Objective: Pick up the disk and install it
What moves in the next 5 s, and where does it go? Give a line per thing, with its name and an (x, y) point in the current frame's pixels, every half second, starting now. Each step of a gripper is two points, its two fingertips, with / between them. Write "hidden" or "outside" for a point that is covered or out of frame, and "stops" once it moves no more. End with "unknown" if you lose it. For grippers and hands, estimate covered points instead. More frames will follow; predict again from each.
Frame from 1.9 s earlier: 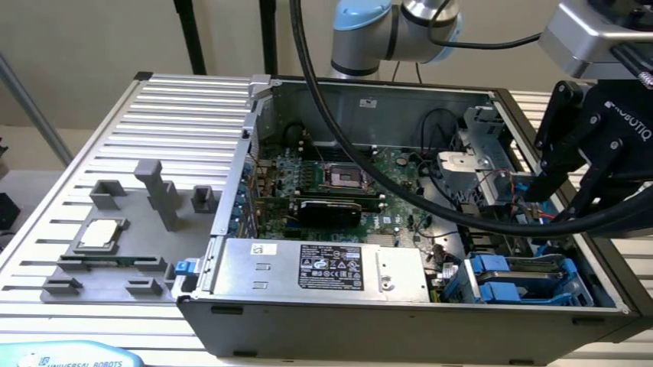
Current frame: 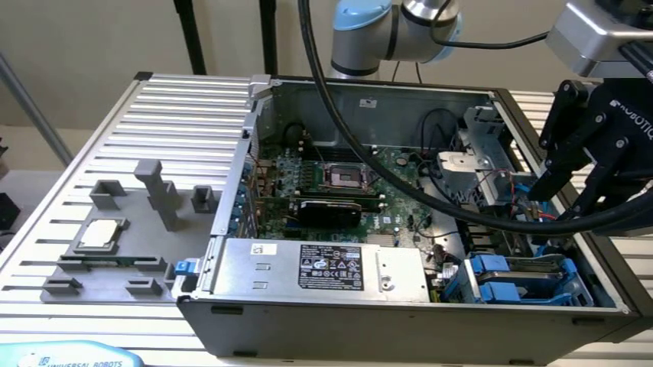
gripper: (538, 199)/(557, 232) (556, 198)/(575, 230) (563, 199)/(581, 228) (570, 209)/(578, 222) (567, 214)/(574, 227) (562, 219)/(569, 232) (557, 224)/(564, 237) (548, 229)/(555, 241) (535, 229)/(542, 242) (528, 222)/(539, 245) (525, 222)/(538, 250)

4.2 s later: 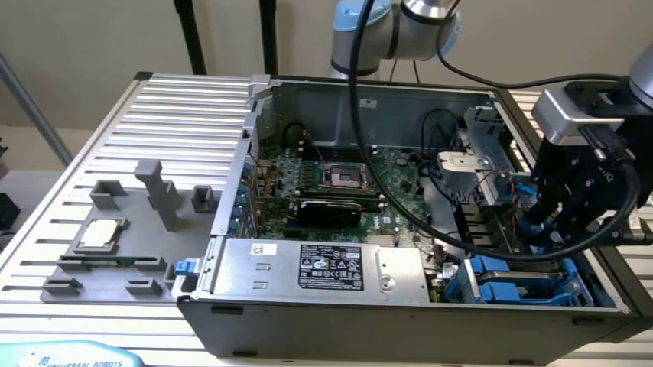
drive cable with black connector: (537, 236) (535, 236) (535, 236) (539, 241) (543, 241) (546, 242) stops
gripper: (532, 225)/(540, 243) (525, 220)/(539, 247) (527, 227)/(541, 255) (534, 239)/(548, 269) (543, 239)/(558, 270) (551, 234)/(565, 265) (555, 233)/(570, 264) (557, 233)/(572, 264) (558, 236)/(574, 266) (562, 238)/(577, 269) (561, 240)/(577, 273)

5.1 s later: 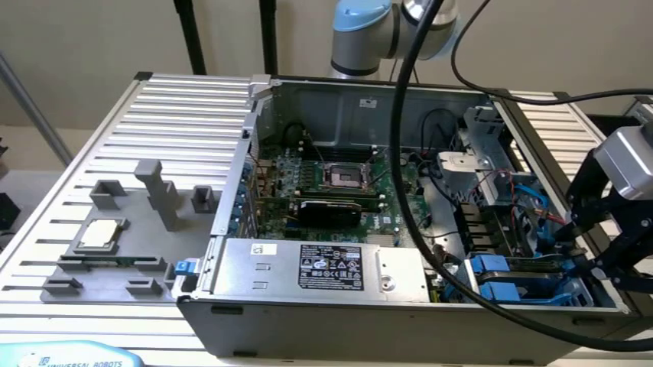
drive cable with black connector: (549, 242) (549, 242) (549, 242) (549, 242) (549, 242) (548, 242) (547, 243) (546, 243) (536, 241) (529, 241) (527, 242)
gripper: (561, 241)/(577, 274) (558, 243)/(574, 275) (555, 241)/(572, 273) (556, 240)/(573, 272) (558, 246)/(570, 266) (560, 249)/(568, 264) (562, 253)/(566, 261) (561, 254)/(564, 259) (548, 253)/(551, 258) (538, 253)/(541, 259) (536, 259)/(539, 264)

